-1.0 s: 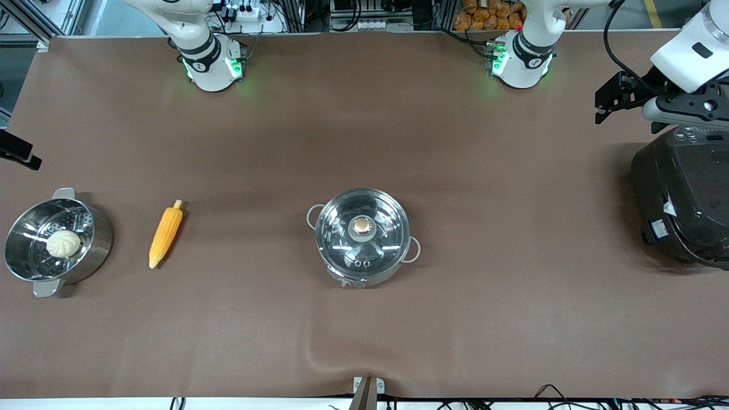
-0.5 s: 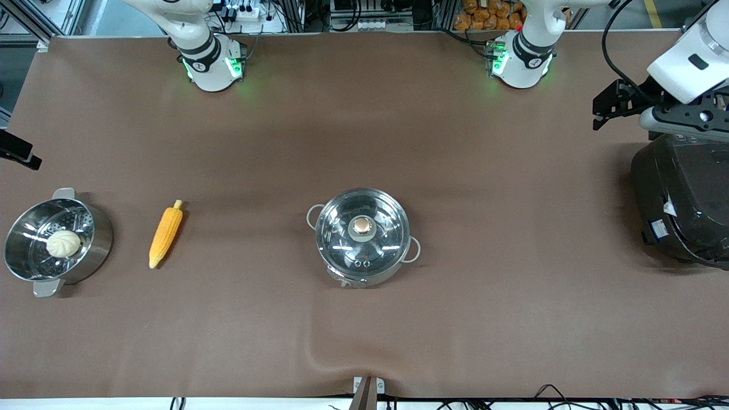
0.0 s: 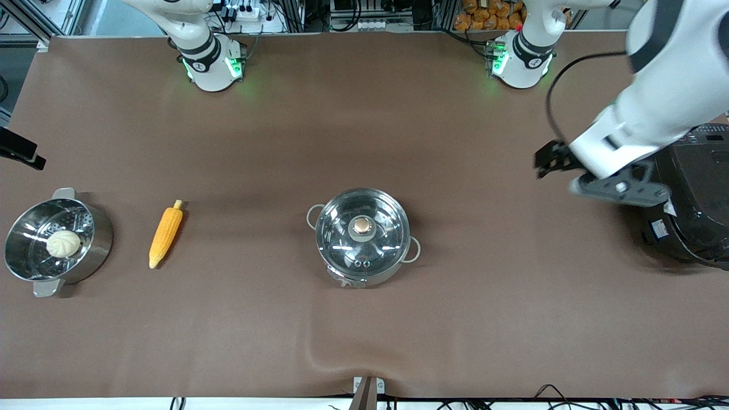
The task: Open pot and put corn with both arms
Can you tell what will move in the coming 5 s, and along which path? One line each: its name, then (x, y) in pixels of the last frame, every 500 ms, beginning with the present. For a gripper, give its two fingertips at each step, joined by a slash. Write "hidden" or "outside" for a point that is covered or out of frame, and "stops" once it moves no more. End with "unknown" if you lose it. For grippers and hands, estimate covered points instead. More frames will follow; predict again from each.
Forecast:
yellow corn cob: (166, 235) (166, 235) (166, 235) (166, 235) (166, 235) (166, 235) (165, 237) (168, 237) (253, 226) (327, 226) (355, 231)
glass pot lid with knob: (362, 232) (362, 232) (362, 232) (362, 232) (362, 233) (360, 234) (368, 235) (446, 254) (495, 265) (496, 261) (489, 256)
robot's left gripper: (541, 175)/(588, 182) (425, 210)/(465, 213) (361, 218)/(397, 219) (349, 229)/(385, 230) (339, 231)/(375, 232) (348, 235)/(367, 233) (354, 229)/(374, 227) (436, 256)/(455, 248) (507, 277)/(523, 267) (490, 267)/(504, 259) (489, 262)/(503, 254)
robot's right gripper: outside/(43, 166) (18, 181)/(64, 182) (83, 217)/(121, 218) (117, 222)/(150, 224) (142, 227)/(171, 232) (156, 228)/(175, 231) (157, 232)/(169, 233) (157, 231)/(168, 231) (244, 222)/(257, 223) (341, 218)/(353, 221) (350, 225)/(360, 227)

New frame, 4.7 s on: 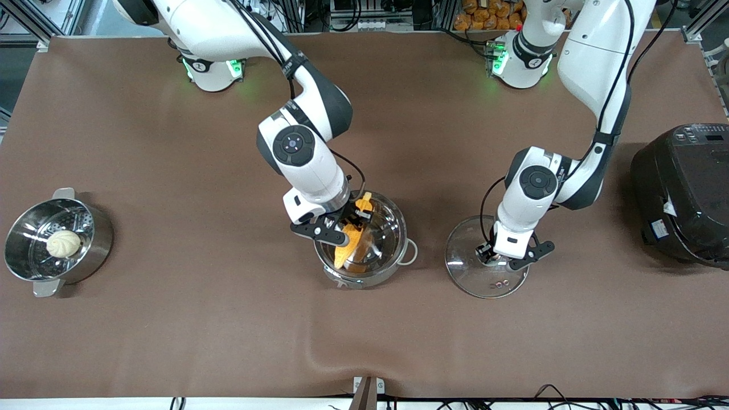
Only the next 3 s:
robot's left gripper: (486, 262)/(499, 255) (489, 265)/(511, 252) (528, 264)/(558, 251) (553, 247)/(590, 234) (593, 201)/(639, 196) (606, 125)/(658, 128) (599, 116)/(651, 123)
robot's right gripper: (348, 224)/(359, 227) (346, 224)/(363, 228) (316, 227)/(349, 235) (172, 229)/(213, 234) (31, 201)/(79, 203) outside/(34, 184) outside/(42, 175)

